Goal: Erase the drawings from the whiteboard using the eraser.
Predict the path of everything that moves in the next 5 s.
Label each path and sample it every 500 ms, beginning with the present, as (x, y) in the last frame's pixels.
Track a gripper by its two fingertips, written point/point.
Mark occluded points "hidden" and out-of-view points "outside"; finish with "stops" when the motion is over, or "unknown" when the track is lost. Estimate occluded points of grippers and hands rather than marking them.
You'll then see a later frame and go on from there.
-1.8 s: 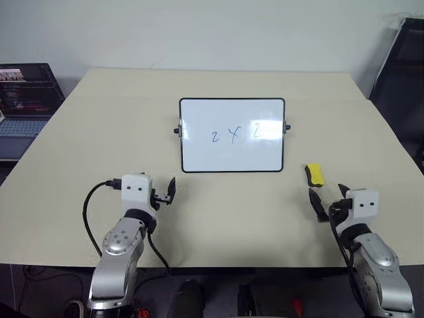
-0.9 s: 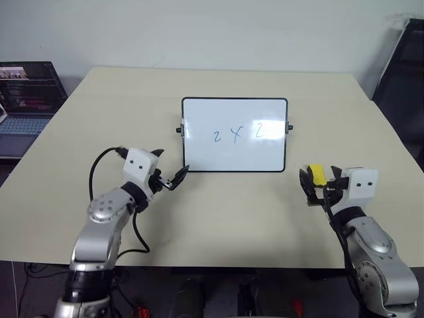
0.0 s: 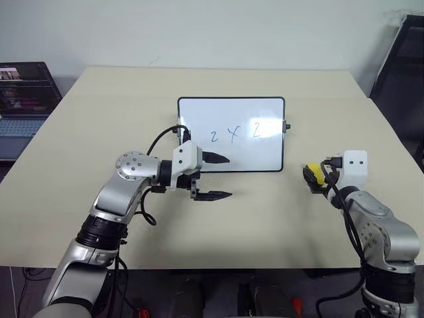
yellow and black eraser: (315, 175) (315, 175) (315, 174) (314, 169) (292, 156) (270, 143) (256, 136) (256, 123) (259, 128) (261, 137) (261, 150)
left gripper: (230, 161)/(233, 194) (230, 164)/(232, 197) (229, 162)/(233, 195) (224, 157)/(232, 187) (216, 147)/(228, 174) (208, 138)/(224, 162) (203, 134)/(221, 156) (203, 140)/(221, 163) (204, 143)/(221, 166) (205, 145)/(222, 167) (207, 146)/(224, 168)
right gripper: (304, 167)/(327, 164) (305, 166)/(321, 164) (306, 166)/(320, 163) (306, 163)/(318, 160) (284, 152)/(296, 148) (262, 142)/(273, 136) (248, 137)/(258, 130) (249, 124)/(259, 117) (251, 130)/(261, 122) (254, 139)/(264, 132) (254, 152)/(264, 144)

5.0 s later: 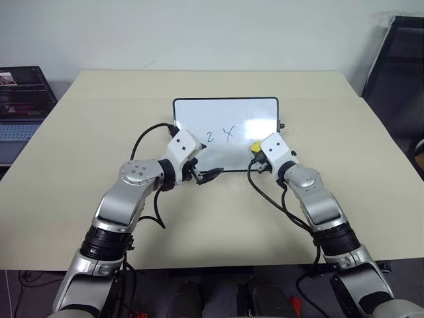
yellow and black eraser: (261, 150) (256, 149) (251, 149) (241, 138) (237, 135) (236, 122) (232, 139) (235, 143) (238, 143) (239, 132) (239, 126)
left gripper: (207, 146)/(224, 168) (194, 149)/(214, 168) (182, 152)/(204, 168) (177, 149)/(201, 165) (185, 146)/(207, 162) (189, 142)/(211, 160) (189, 143)/(211, 160) (191, 145)/(213, 162) (193, 148)/(214, 164) stops
right gripper: (254, 152)/(264, 144) (248, 151)/(258, 142) (242, 151)/(252, 140) (231, 141)/(240, 130) (229, 138)/(237, 128) (231, 127)/(238, 117) (227, 144)/(233, 133) (231, 148)/(235, 136) (234, 149)/(237, 137) (234, 137)/(239, 126) (234, 131)/(240, 120)

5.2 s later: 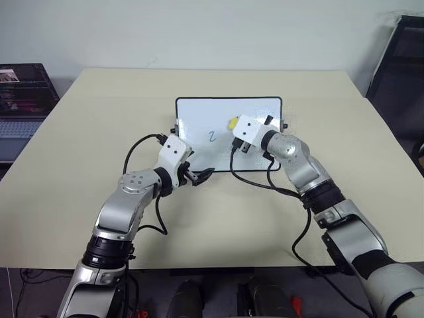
yellow and black eraser: (239, 126) (244, 130) (239, 125) (237, 124) (257, 131) (254, 171) (238, 149) (226, 134) (219, 130) (214, 142) (223, 131)
left gripper: (195, 152)/(215, 168) (194, 151)/(215, 167) (196, 151)/(217, 168) (196, 152)/(217, 168) (195, 152)/(217, 169) (167, 152)/(192, 162) (167, 140)/(193, 150) (169, 140)/(195, 152) (170, 143)/(195, 155) stops
right gripper: (234, 131)/(240, 120) (238, 134)/(246, 124) (233, 129)/(241, 119) (231, 129)/(238, 118) (251, 134)/(259, 124) (243, 172)/(254, 162) (229, 151)/(238, 141) (219, 138)/(227, 127) (213, 134)/(219, 123) (210, 147)/(214, 136) (218, 136)/(222, 125)

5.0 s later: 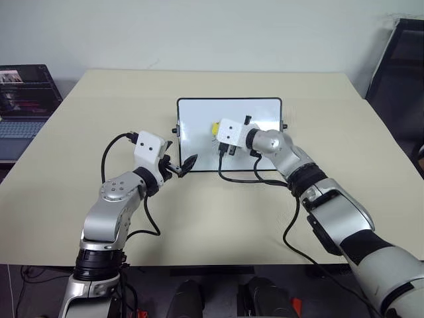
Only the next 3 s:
yellow and black eraser: (223, 131) (221, 134) (223, 150) (259, 159) (303, 179) (311, 174) (311, 174)
left gripper: (173, 142)/(197, 154) (177, 144)/(201, 156) (179, 142)/(203, 154) (207, 147)/(226, 166) (241, 153)/(254, 180) (260, 168)/(264, 197) (254, 158)/(263, 187)
right gripper: (218, 136)/(222, 125) (217, 139)/(220, 127) (220, 156)/(221, 143) (252, 161)/(260, 153) (293, 177)/(307, 174) (303, 171)/(315, 167) (299, 163)/(326, 160)

